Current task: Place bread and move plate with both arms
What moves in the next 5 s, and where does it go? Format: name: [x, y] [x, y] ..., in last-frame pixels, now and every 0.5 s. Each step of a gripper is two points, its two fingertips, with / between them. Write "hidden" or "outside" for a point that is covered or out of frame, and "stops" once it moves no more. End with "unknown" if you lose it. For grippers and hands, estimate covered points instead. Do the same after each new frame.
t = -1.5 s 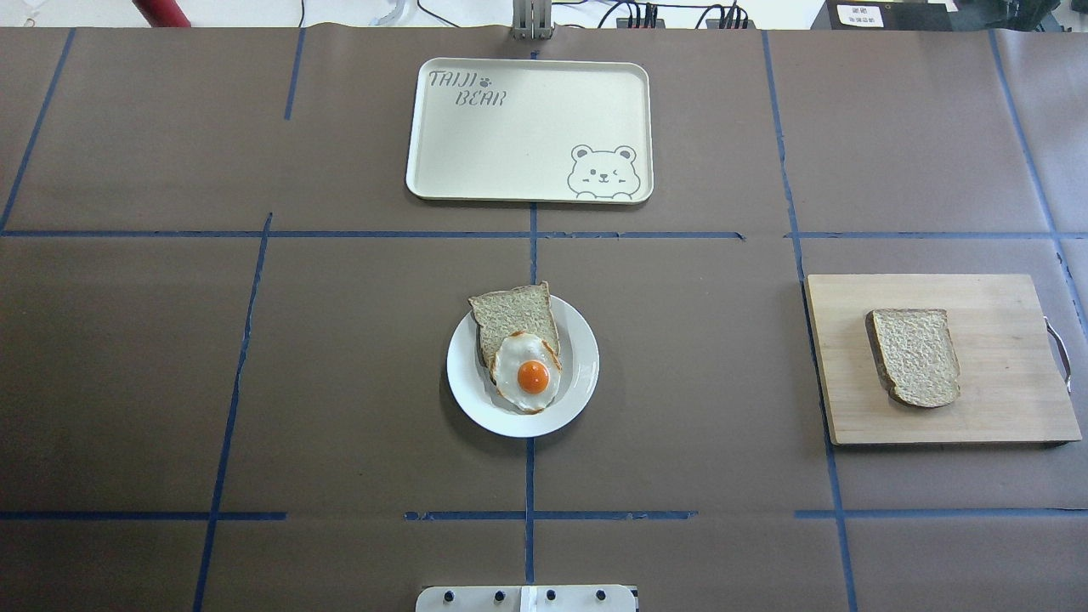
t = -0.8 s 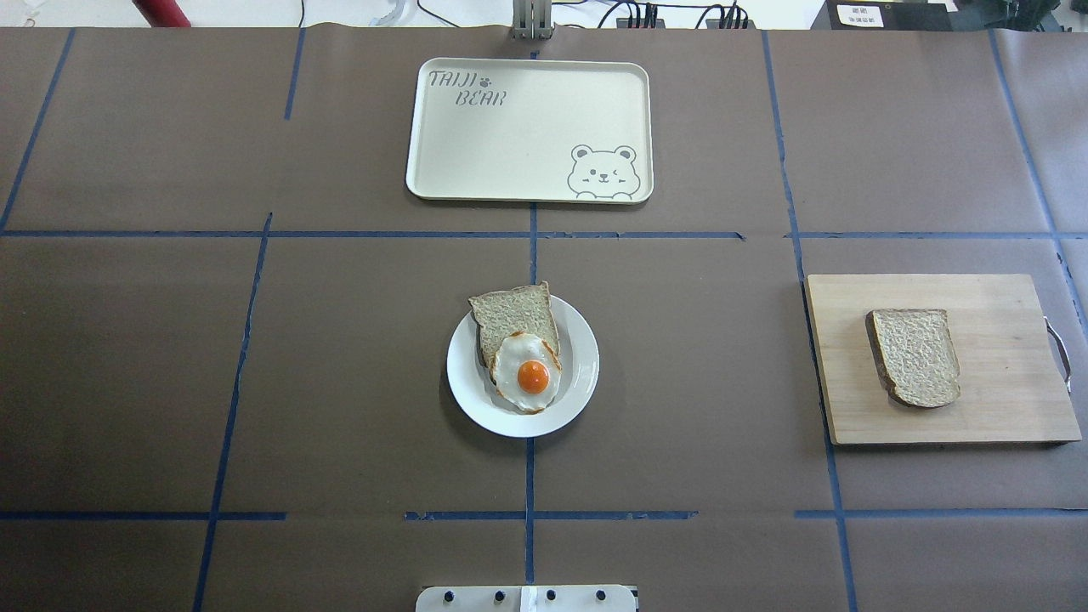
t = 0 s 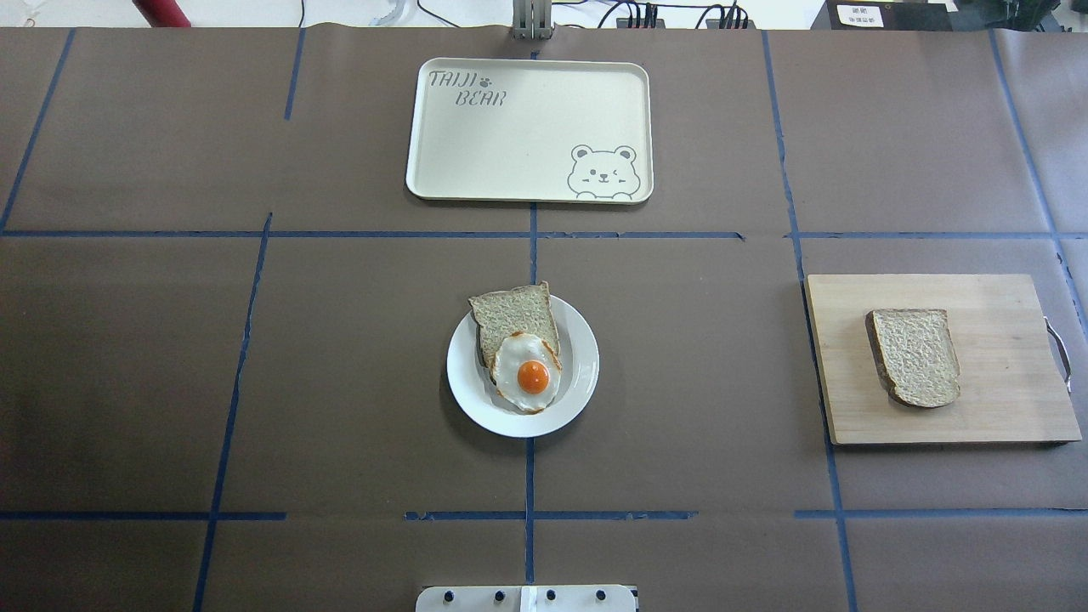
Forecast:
brown bread slice: [915, 357] [915, 357] [915, 357] [915, 357] [915, 357] [915, 357] [915, 357] [905, 357] [890, 358] [818, 337] [715, 305]
robot's right gripper: outside outside [994, 294]/[1044, 303] [940, 330]/[988, 338] [933, 344]/[978, 350] [928, 345]/[968, 350] [922, 348]/[956, 351] [929, 350]/[940, 351] [931, 351]/[932, 351] [897, 334]/[898, 334] [780, 285]/[781, 285]

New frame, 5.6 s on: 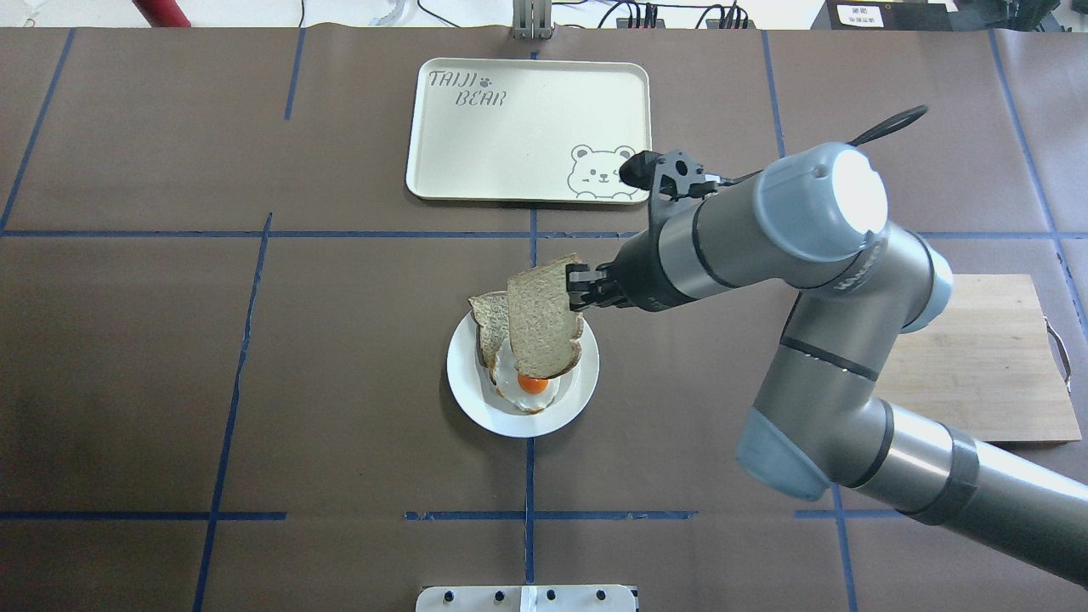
brown bread slice: [544, 318] [512, 324] [503, 345] [513, 352] stops
robot's left gripper: outside outside outside outside outside outside outside [79, 238]/[134, 242] [222, 302]/[271, 286] [357, 342]/[400, 312] [437, 388]/[471, 357]
robot's right gripper: [570, 303]/[571, 303] [531, 311]/[532, 311] [527, 338]/[527, 338] [547, 338]/[547, 338] [553, 331]/[555, 331] [588, 288]/[635, 285] [729, 234]/[792, 220] [965, 226]/[1021, 196] outside outside outside

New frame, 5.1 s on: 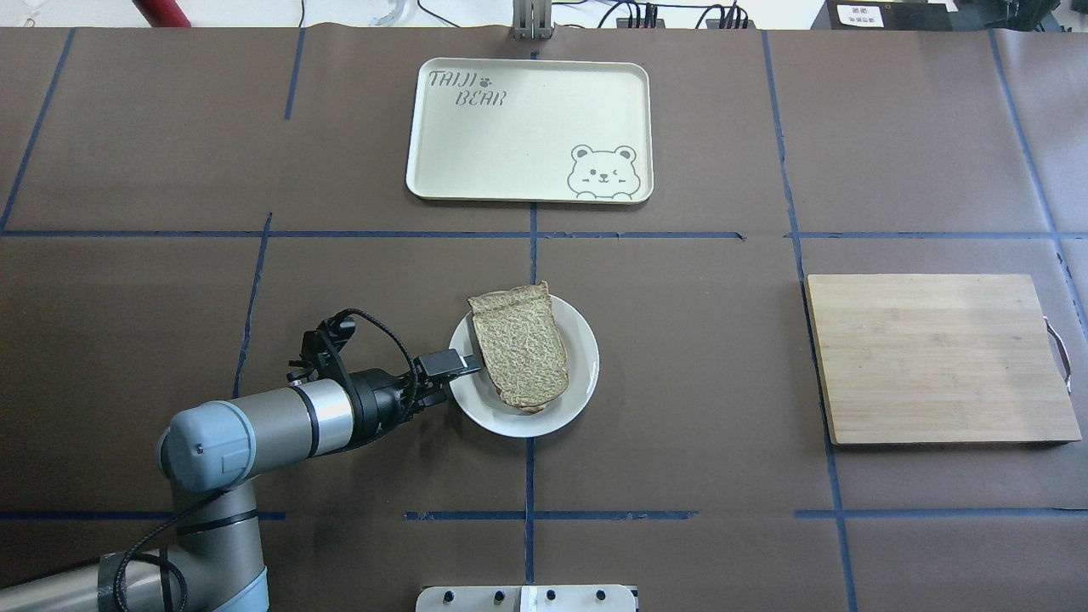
brown bread slice: [520, 352] [523, 350] [526, 348] [530, 335] [537, 299] [546, 202] [536, 131] [533, 89] [543, 106] stops
white round plate: [522, 365] [524, 363] [526, 361] [529, 351] [533, 319] [542, 224] [532, 150] [527, 105] [531, 122] stops
brown bread slice: [515, 330] [516, 328] [518, 327] [520, 316] [525, 284] [530, 189] [519, 121] [514, 82] [517, 100] stops
fried egg: [527, 371] [529, 369] [531, 367] [535, 355] [540, 323] [549, 229] [540, 153] [536, 107] [541, 124] stops
robot's left gripper: [447, 391]/[479, 361] [470, 384]/[482, 371] [471, 385]/[480, 375] [476, 381]/[477, 379] [478, 337]/[479, 335] [496, 209]/[497, 206] [493, 118]/[494, 116] [492, 126]/[493, 123] [497, 146]/[502, 137] [450, 160]/[477, 118] [333, 145]/[372, 113]

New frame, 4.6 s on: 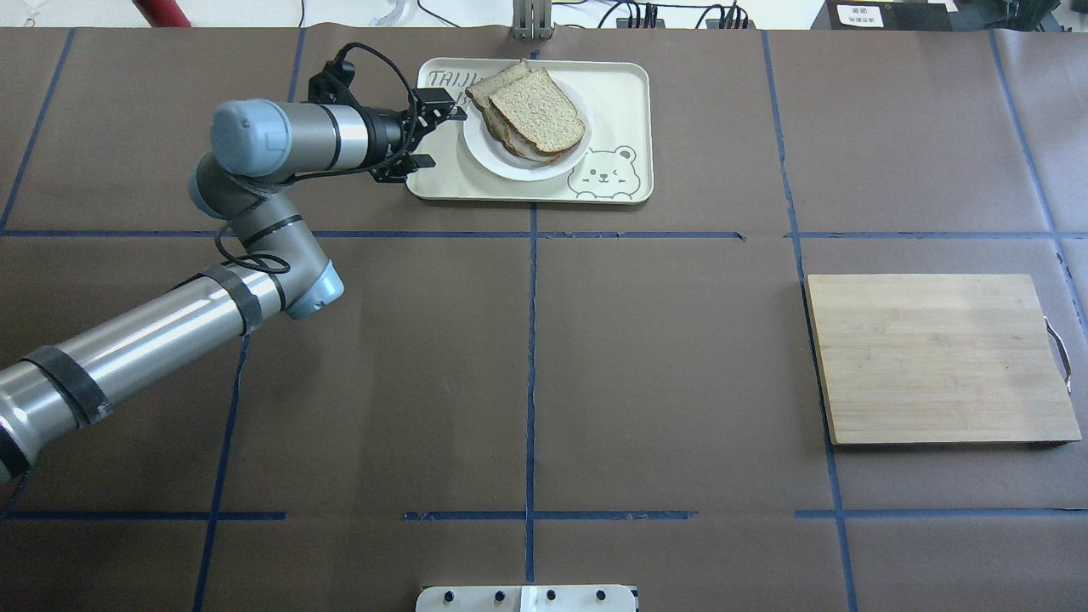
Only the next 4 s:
robot's left gripper: [435, 158]/[464, 115] [302, 138]/[343, 109] [94, 127]/[141, 128] outside outside outside outside stops

